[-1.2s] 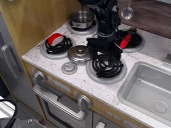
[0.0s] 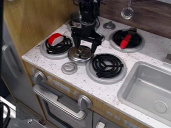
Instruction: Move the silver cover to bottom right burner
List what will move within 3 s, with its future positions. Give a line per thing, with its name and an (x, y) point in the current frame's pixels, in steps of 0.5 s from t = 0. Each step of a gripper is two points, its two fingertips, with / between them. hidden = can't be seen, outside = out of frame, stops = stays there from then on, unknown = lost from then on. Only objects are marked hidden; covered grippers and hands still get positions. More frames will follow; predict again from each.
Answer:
silver pot lid: (80, 54) (80, 54) (80, 53) (85, 51) (99, 54) (112, 67) (113, 71)
black robot gripper: (77, 48)/(93, 53) (76, 51)/(90, 55) (76, 51)/(85, 54) (82, 48)/(88, 50) (96, 50)/(102, 52) (108, 62)/(115, 65) (110, 67)/(117, 70)

